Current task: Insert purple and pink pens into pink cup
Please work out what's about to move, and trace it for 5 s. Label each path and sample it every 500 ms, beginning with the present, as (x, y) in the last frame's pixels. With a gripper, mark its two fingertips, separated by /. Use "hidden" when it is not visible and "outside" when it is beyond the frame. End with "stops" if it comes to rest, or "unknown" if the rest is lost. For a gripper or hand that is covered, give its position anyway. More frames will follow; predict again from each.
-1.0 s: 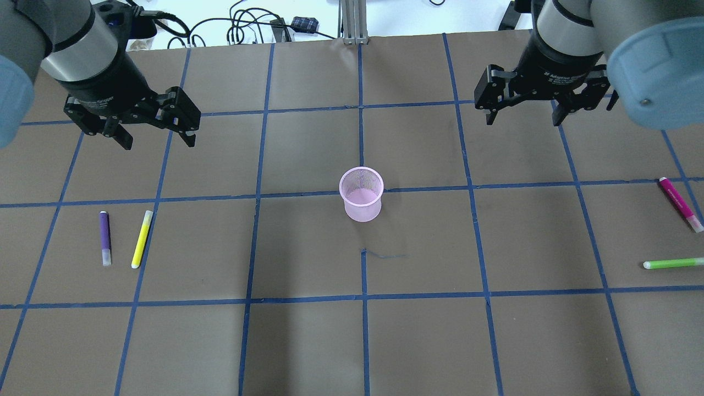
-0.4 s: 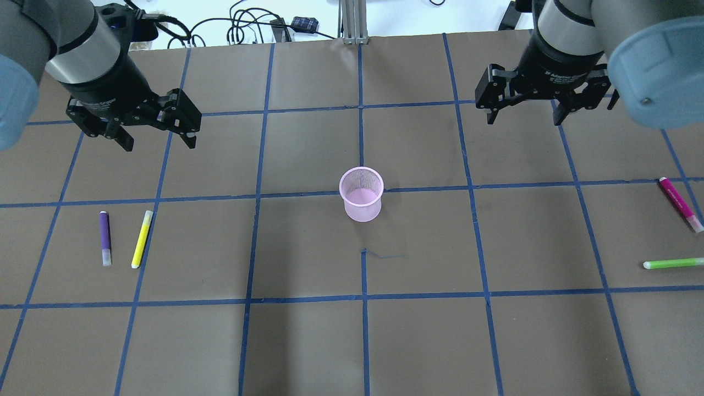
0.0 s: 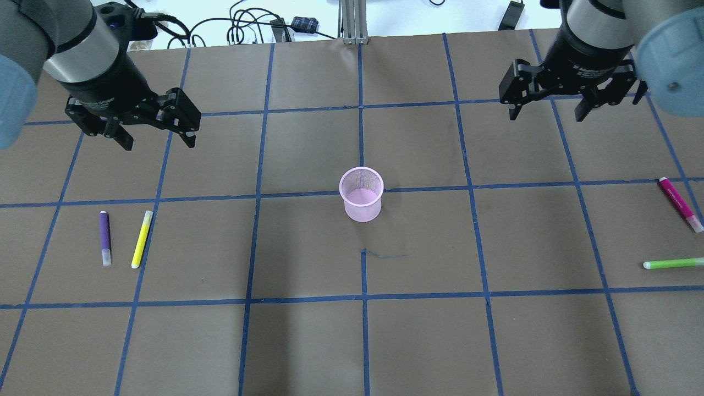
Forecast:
purple pen: (106, 238) (106, 238) (106, 238) (106, 238) (106, 238) (106, 238) (106, 238) (106, 238) (110, 235) (98, 215) (93, 186)
pink pen: (681, 205) (681, 205) (681, 205) (681, 205) (681, 205) (681, 205) (681, 205) (690, 198) (657, 144) (513, 120) (387, 128)
robot's left gripper: (132, 145)/(190, 143) (109, 142)/(167, 137) (35, 157)/(90, 140) (42, 183)/(87, 166) (59, 205)/(99, 189) (75, 217)/(112, 201) (87, 221)/(117, 208) (94, 221)/(114, 213) (101, 219)/(108, 216) (84, 198)/(92, 195) (81, 162)/(89, 160)
robot's right gripper: (513, 116)/(574, 117) (605, 118)/(665, 116) (662, 143)/outside (669, 159)/outside (659, 185)/(692, 171) (655, 192)/(679, 182) (657, 191)/(677, 183) (669, 184)/(676, 182) (642, 127)/(649, 123) (487, 97)/(494, 92) (357, 117)/(364, 110)

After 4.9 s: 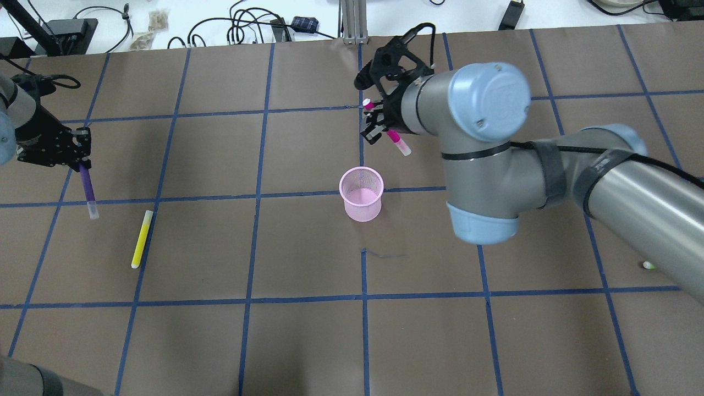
purple pen: (87, 189) (119, 171) (151, 153) (188, 139) (242, 136) (295, 133) (326, 143) (353, 156) (361, 169) (368, 181) (372, 188)
pink pen: (387, 128) hidden hidden hidden hidden (361, 192) stops
robot's left gripper: (77, 169)/(85, 166) (112, 140)/(120, 138) (148, 117)/(156, 116) (170, 113)/(178, 111) (216, 98)/(224, 96) (279, 103)/(286, 99) (322, 117)/(330, 114) (339, 126)/(347, 123) (350, 139)/(357, 137) (351, 151)/(363, 148) (328, 136)/(371, 128)
robot's right gripper: (372, 113)/(378, 106) (338, 134)/(345, 128) (329, 148)/(335, 142) (324, 155)/(342, 143) (347, 117)/(389, 97) (434, 71)/(483, 59) (480, 92)/(534, 86) (484, 118)/(539, 112) (512, 128)/(570, 119) (504, 128)/(562, 122) (504, 129)/(562, 122)

